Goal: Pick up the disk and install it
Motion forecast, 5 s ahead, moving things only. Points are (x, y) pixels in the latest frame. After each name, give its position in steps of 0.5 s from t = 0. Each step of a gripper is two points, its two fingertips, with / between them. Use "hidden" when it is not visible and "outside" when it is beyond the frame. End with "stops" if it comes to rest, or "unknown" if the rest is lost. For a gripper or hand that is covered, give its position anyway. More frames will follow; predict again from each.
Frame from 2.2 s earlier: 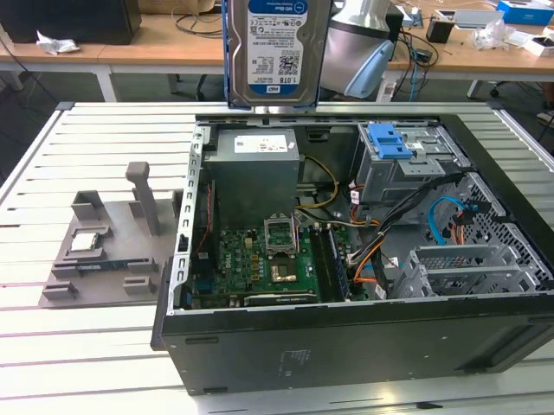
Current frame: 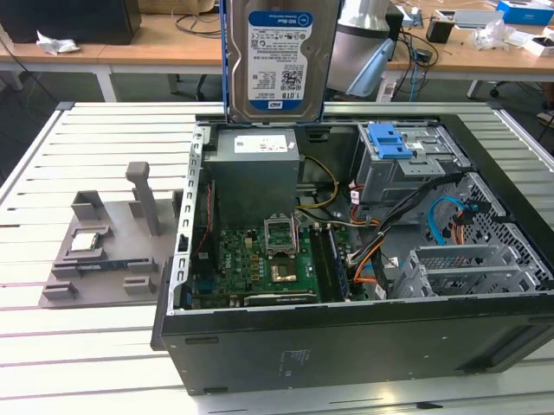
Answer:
hard drive in blue caddy: (277, 47) (278, 52) (280, 57) (282, 62) (283, 67) (284, 72) (285, 76) (286, 80) (288, 86) (289, 91) (291, 96)
gripper: outside outside outside/(258, 2) outside/(259, 8) outside/(259, 11) (257, 4)/(260, 16) (258, 8)/(260, 21) (258, 13)/(261, 26) (259, 17)/(261, 31) (259, 21)/(262, 36) (259, 26)/(262, 41)

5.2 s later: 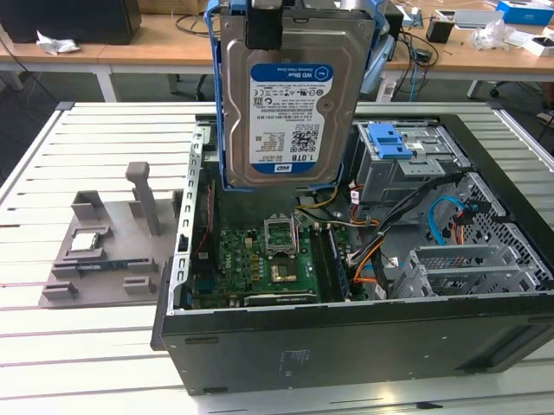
hard drive in blue caddy: (292, 99) (293, 104) (294, 110) (295, 115) (296, 121) (297, 127) (298, 134) (300, 141) (302, 144) (306, 142) (309, 139)
gripper: (260, 27)/(262, 43) (260, 31)/(263, 48) (261, 37)/(264, 54) (261, 41)/(264, 59) (261, 46)/(265, 65) (262, 52)/(266, 73) (263, 57)/(266, 79) (263, 63)/(267, 86) (264, 69)/(268, 92) (263, 64)/(267, 89) (274, 62)/(279, 88)

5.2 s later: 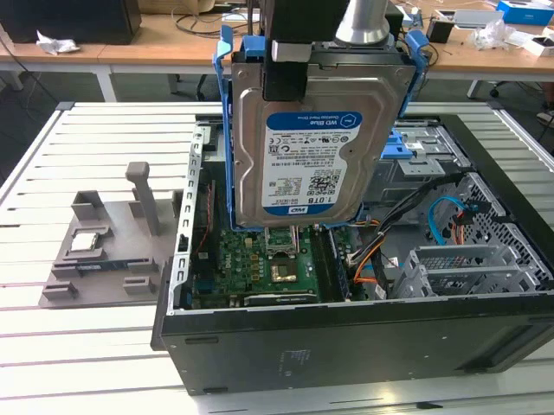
hard drive in blue caddy: (311, 138) (321, 140) (331, 141) (341, 142) (350, 143) (357, 144) (364, 144) (371, 145) (378, 146) (384, 146) (391, 147)
gripper: (277, 65)/(282, 91) (282, 69)/(287, 95) (291, 71)/(298, 96) (306, 71)/(314, 97) (317, 72)/(326, 98) (325, 72)/(334, 98) (333, 73)/(343, 99) (341, 73)/(352, 99) (349, 74)/(360, 100) (357, 75)/(368, 100) (365, 75)/(377, 101)

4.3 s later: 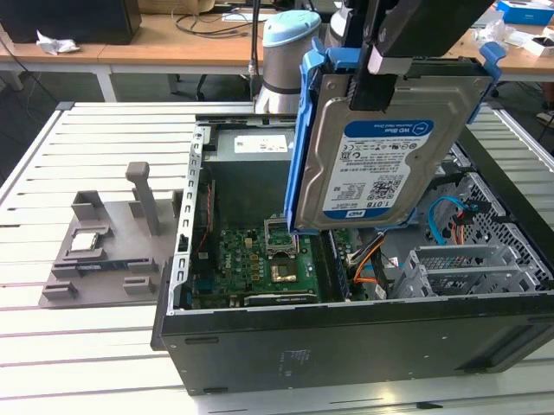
hard drive in blue caddy: (382, 146) (389, 147) (395, 148) (401, 149) (408, 152) (416, 155) (425, 159) (435, 162) (445, 164) (454, 165) (464, 166)
gripper: (353, 74)/(364, 100) (361, 75)/(374, 101) (370, 76)/(382, 102) (378, 78)/(391, 103) (384, 82)/(397, 107) (394, 88)/(408, 113) (404, 93)/(418, 119) (415, 97)/(431, 123) (430, 101)/(446, 127) (440, 102)/(457, 128) (451, 103)/(468, 128)

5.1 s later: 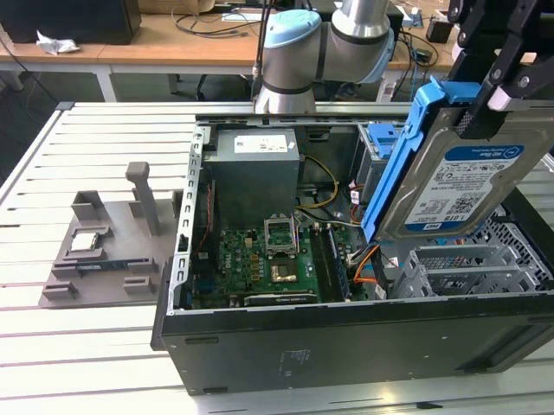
hard drive in blue caddy: (467, 166) (474, 167) (480, 167) (486, 168) (497, 169) (503, 169) (509, 172) (516, 175) (525, 179) (533, 183) (537, 187)
gripper: (452, 103)/(470, 129) (461, 104)/(479, 129) (469, 105)/(488, 130) (478, 106)/(497, 131) (488, 107)/(508, 132) (494, 107)/(514, 132) (501, 110)/(522, 135) (508, 116)/(528, 141) (515, 122)/(536, 147) (528, 126)/(549, 150) (533, 129)/outside

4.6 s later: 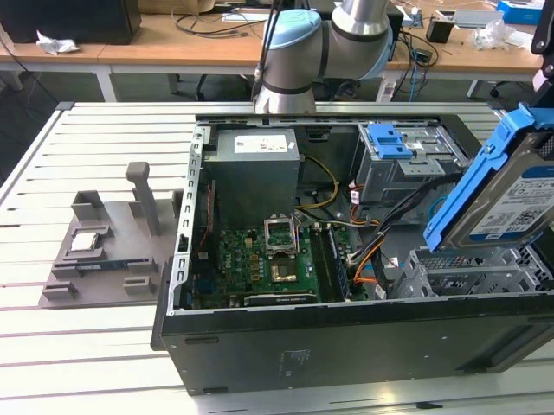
hard drive in blue caddy: (535, 183) (537, 188) (540, 192) (541, 195) (538, 194) (535, 194) (532, 193) (529, 192) (523, 196) (517, 201) (512, 206)
gripper: (530, 126)/(551, 151) (533, 130)/outside (535, 135)/outside (536, 141)/outside (527, 137)/(546, 160) (523, 138)/(541, 160) (523, 138)/(541, 160) (523, 138)/(541, 160) (516, 147)/(533, 170) (511, 153)/(527, 175) (506, 155)/(522, 177)

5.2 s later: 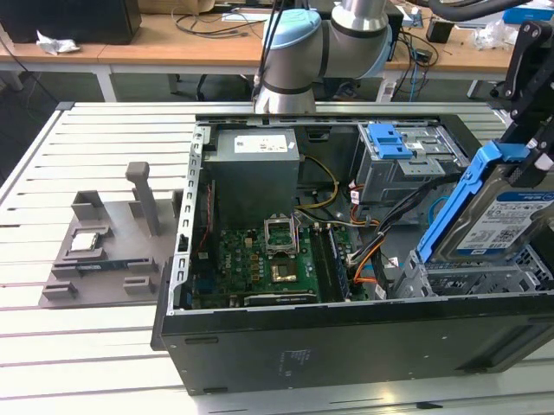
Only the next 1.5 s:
hard drive in blue caddy: (510, 208) (503, 218) stops
gripper: (503, 158)/(519, 180) (496, 169)/(510, 190) (494, 171)/(509, 193) (493, 173)/(508, 194)

